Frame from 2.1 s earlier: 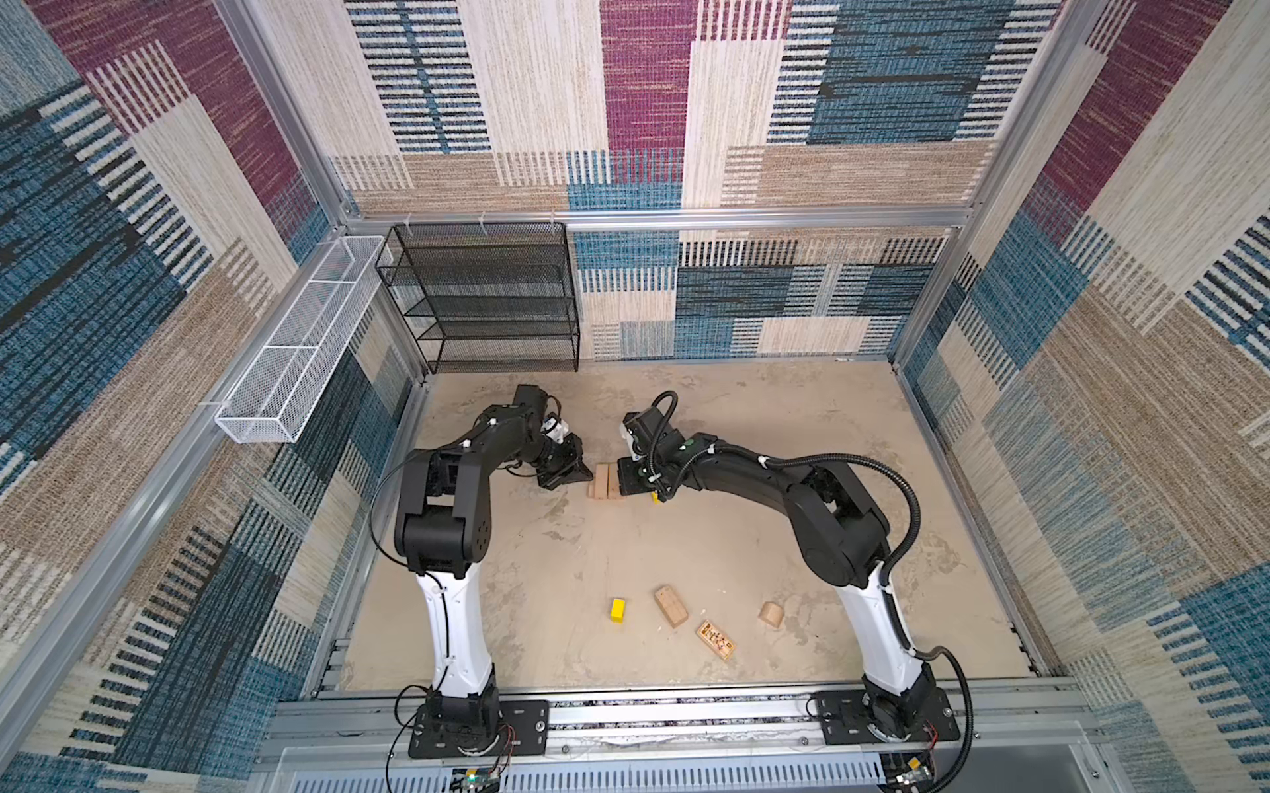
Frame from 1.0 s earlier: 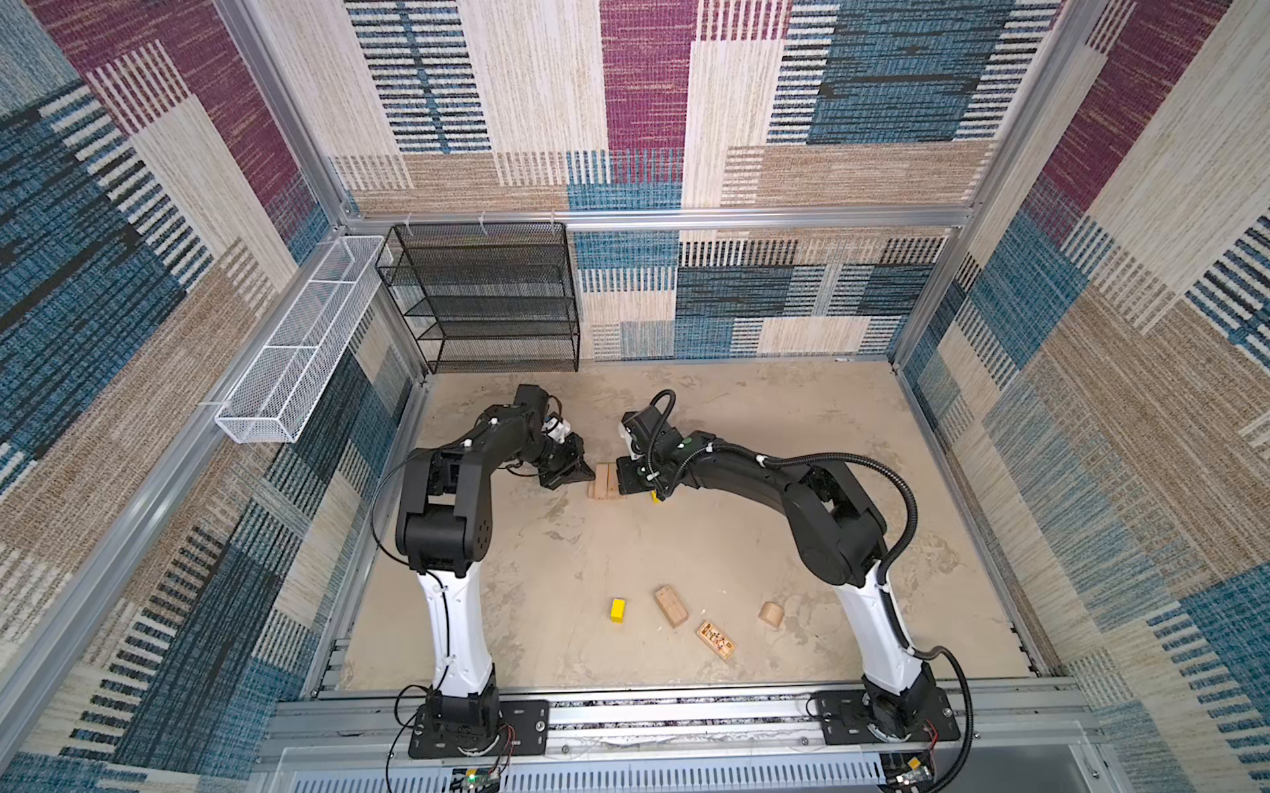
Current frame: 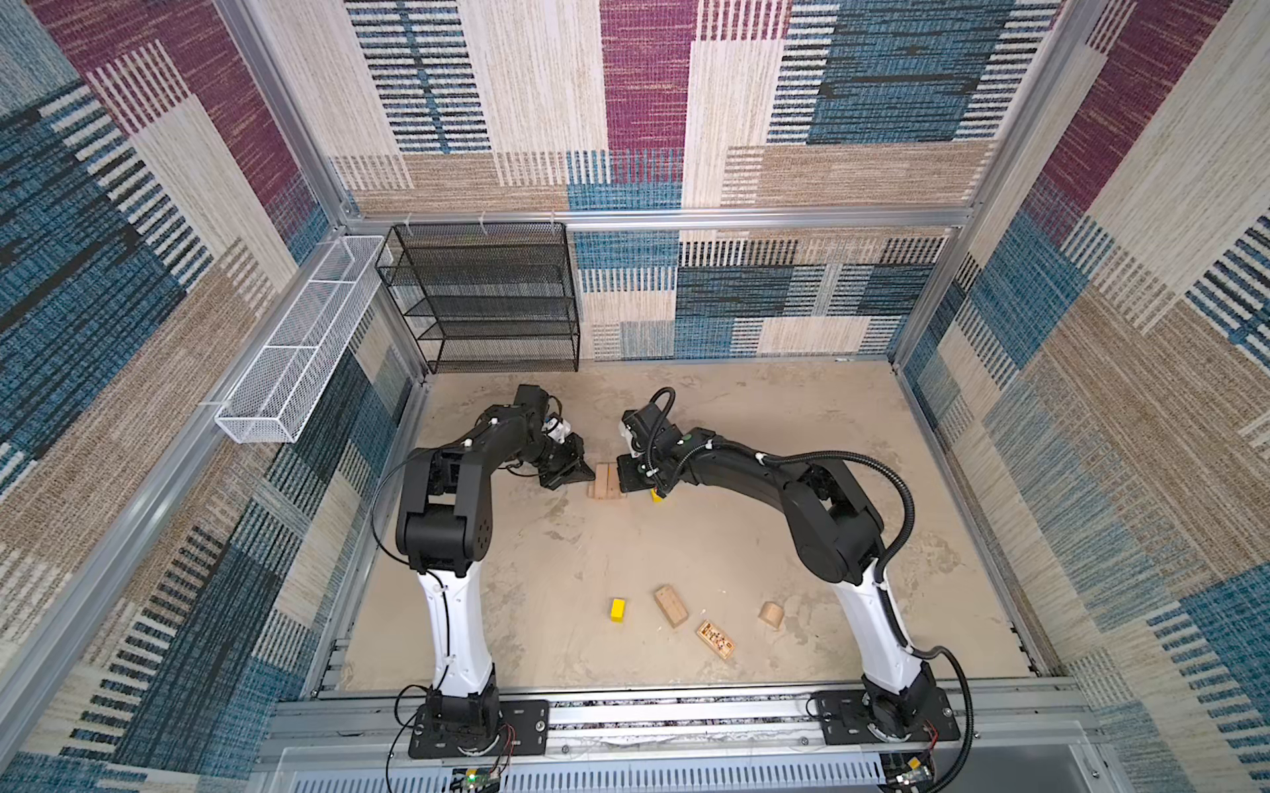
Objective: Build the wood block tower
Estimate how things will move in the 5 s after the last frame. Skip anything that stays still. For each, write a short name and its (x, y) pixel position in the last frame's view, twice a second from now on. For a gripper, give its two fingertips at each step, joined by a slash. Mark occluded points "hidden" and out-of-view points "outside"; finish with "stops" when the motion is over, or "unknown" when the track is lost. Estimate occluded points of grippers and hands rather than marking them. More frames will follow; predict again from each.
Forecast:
robot's left gripper: (594, 477)/(595, 477) (594, 478)/(595, 478) (593, 477)/(594, 477) (581, 464)/(581, 464) (547, 439)/(548, 439) (541, 459)/(557, 458) (534, 507)/(548, 507) (539, 523)/(552, 523) stops
robot's right gripper: (622, 479)/(623, 479) (622, 479)/(623, 479) (623, 480)/(624, 480) (629, 475)/(630, 475) (648, 475)/(668, 470) (634, 516)/(678, 494) (660, 570)/(692, 552) (661, 600)/(687, 586) (632, 586)/(664, 571) (655, 605)/(686, 589) (661, 615)/(686, 603)

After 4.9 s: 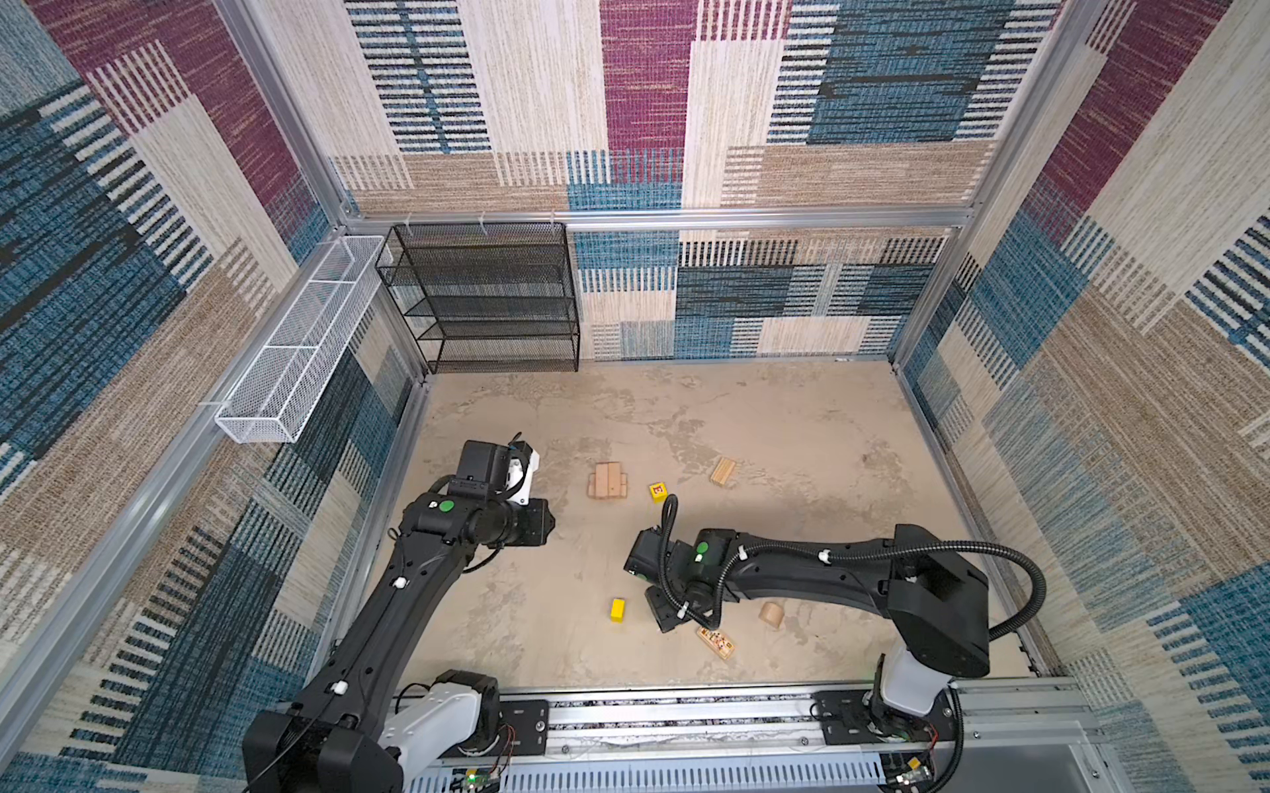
robot's right gripper: (660, 615)/(687, 601) (666, 613)/(679, 606) (648, 584)/(663, 578) (613, 502)/(628, 500) (601, 473)/(615, 472) (601, 477)/(615, 476) (603, 479)/(617, 479) (603, 480)/(616, 479) (604, 478)/(617, 478) (600, 478)/(618, 477) (594, 474)/(618, 473)

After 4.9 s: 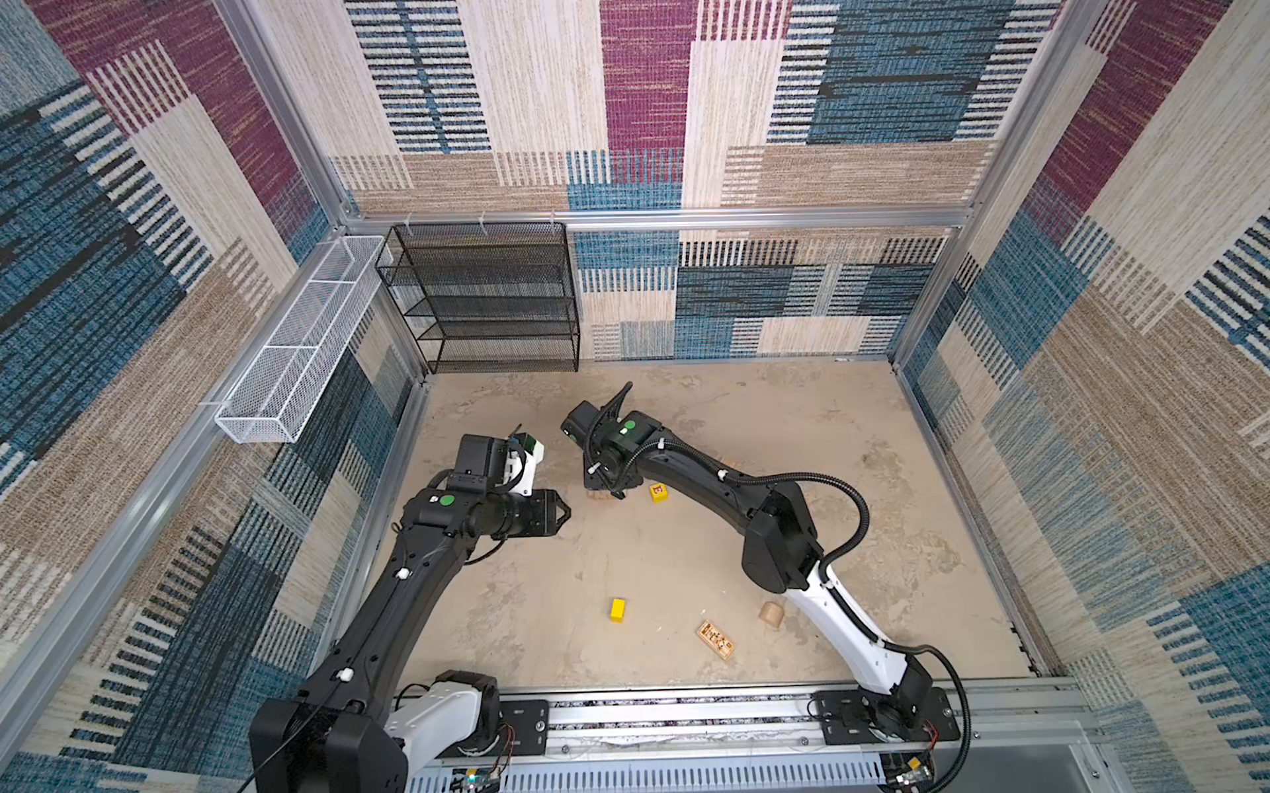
robot's left gripper: (547, 514)/(569, 513) (544, 510)/(559, 508) (564, 454)/(564, 454) (580, 469)/(580, 468) (582, 476)/(582, 476) (586, 478)/(586, 478) (588, 478)/(588, 478) (588, 477)/(588, 476) (596, 471)/(596, 471) (597, 472)/(598, 471) (587, 461)/(588, 460)
robot's right gripper: (597, 477)/(619, 476) (596, 447)/(621, 445) (630, 457)/(637, 456) (626, 466)/(629, 466) (621, 475)/(625, 474) stops

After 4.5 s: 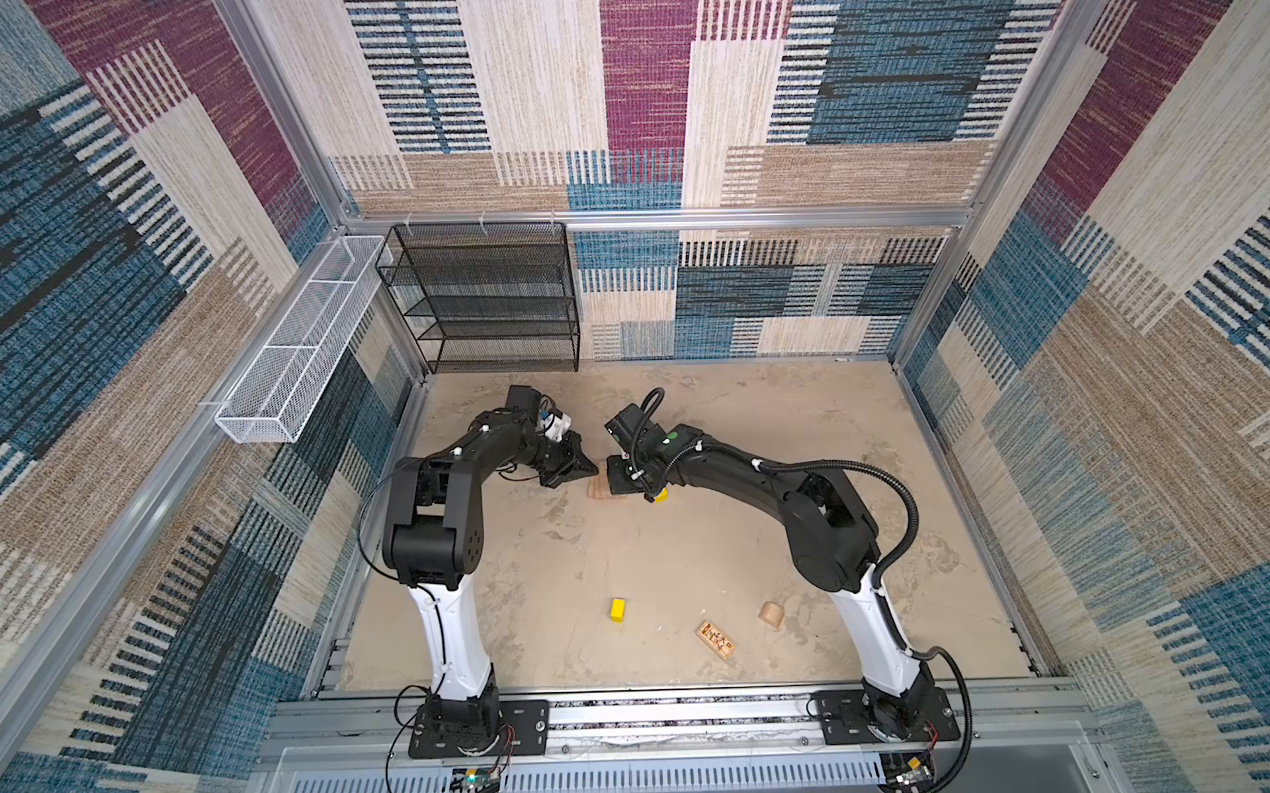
robot's left gripper: (597, 472)/(598, 471) (587, 461)/(588, 460) (547, 428)/(553, 426) (604, 388)/(616, 391) (657, 420)/(666, 427) (661, 452)/(671, 459) (654, 456)/(666, 463) (600, 433)/(617, 441) stops
robot's right gripper: (617, 482)/(620, 481) (616, 473)/(620, 472) (657, 461)/(681, 460) (696, 470)/(745, 473) (736, 494)/(788, 504) (779, 530)/(824, 549) (755, 517)/(790, 530) (724, 473)/(749, 481) (716, 468)/(738, 475) (718, 478)/(733, 481) (729, 484)/(741, 484)

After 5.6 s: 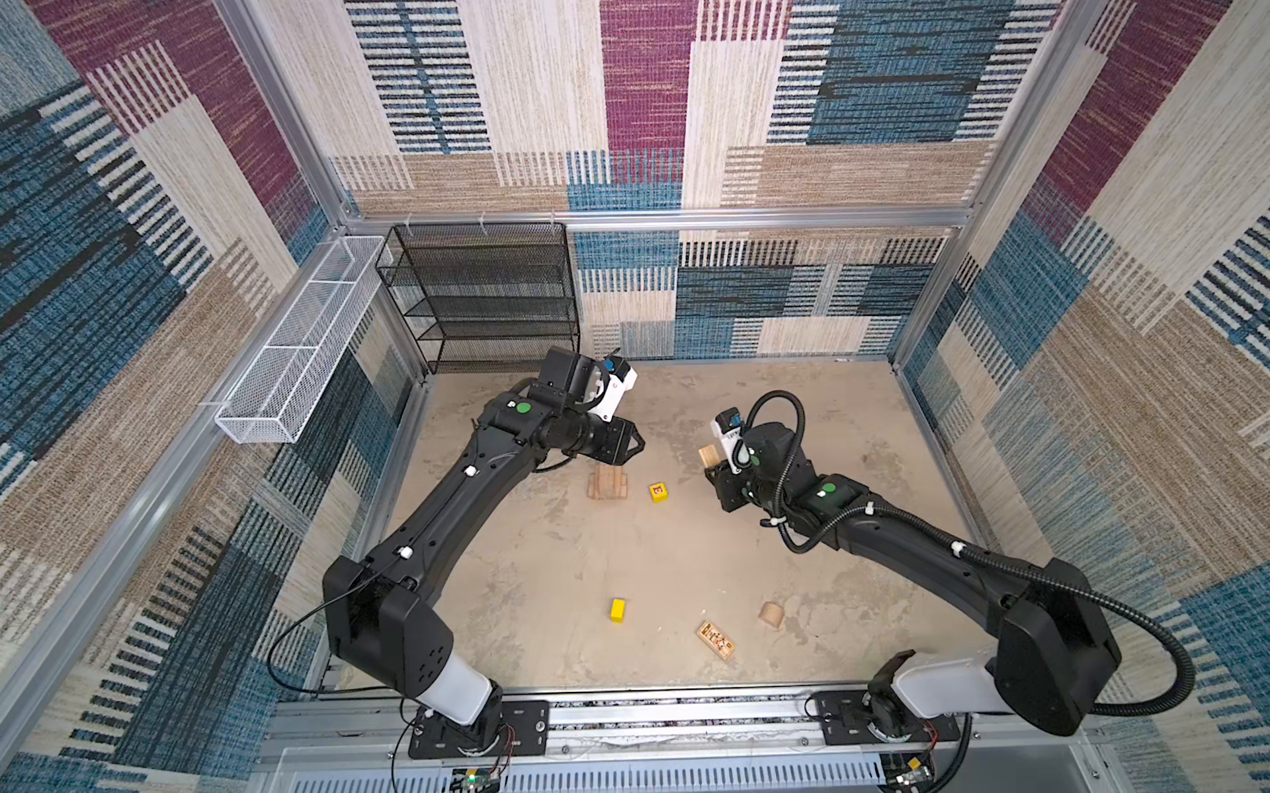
small light wooden block: (710, 458) (685, 462) (645, 459) (617, 449) (601, 447) (602, 456) stops
robot's left gripper: (625, 440)/(643, 446) (603, 428)/(622, 431) (548, 469)/(572, 475) (530, 512)/(553, 518) stops
robot's right gripper: (707, 472)/(719, 467) (684, 476)/(694, 464) (649, 468)/(652, 454) (616, 454)/(617, 442) (608, 459)/(610, 446) (607, 463)/(608, 451) stops

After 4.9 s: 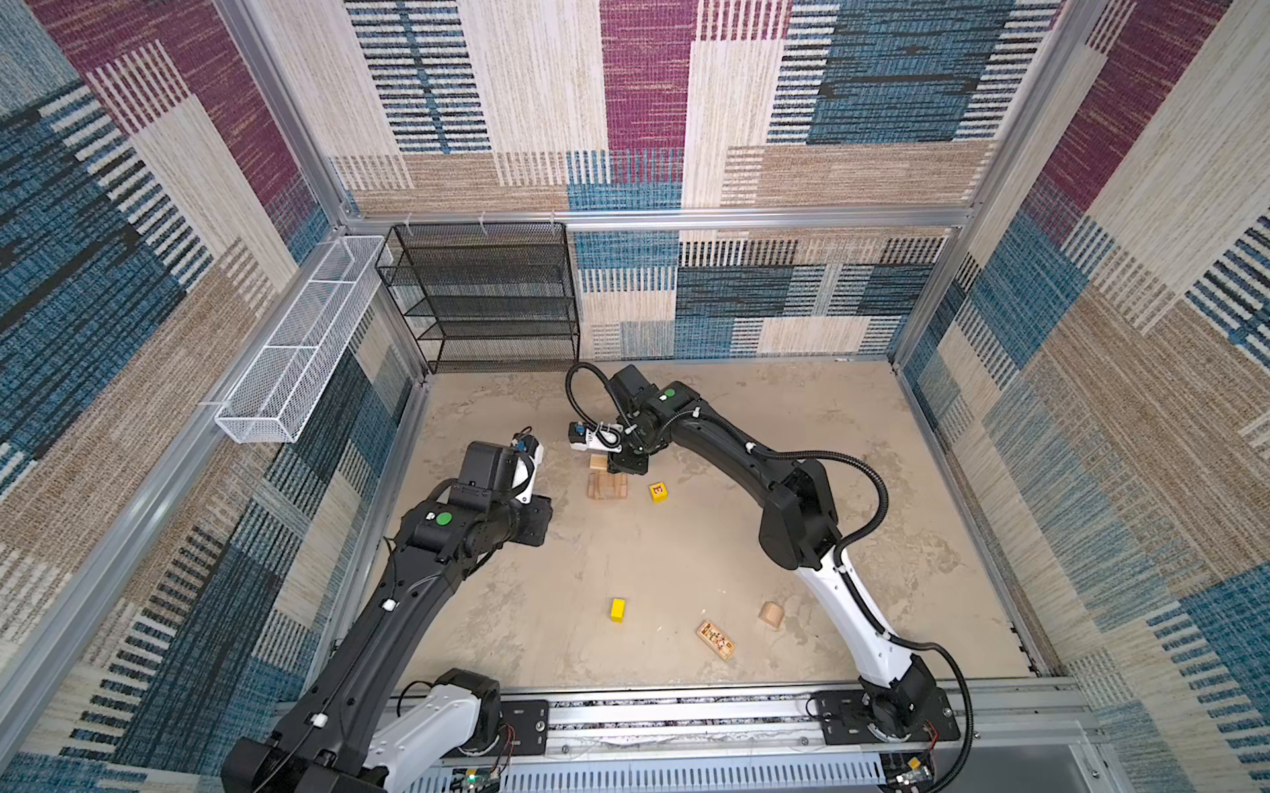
robot's left gripper: (526, 509)/(550, 514) (528, 510)/(551, 514) (516, 506)/(546, 511) (506, 473)/(549, 479) (570, 422)/(617, 440) (579, 439)/(621, 458) (589, 448)/(627, 464) stops
robot's right gripper: (610, 470)/(611, 458) (610, 472)/(612, 455) (607, 461)/(609, 440) (617, 445)/(622, 424) (665, 468)/(682, 438) (682, 491)/(711, 457) stops

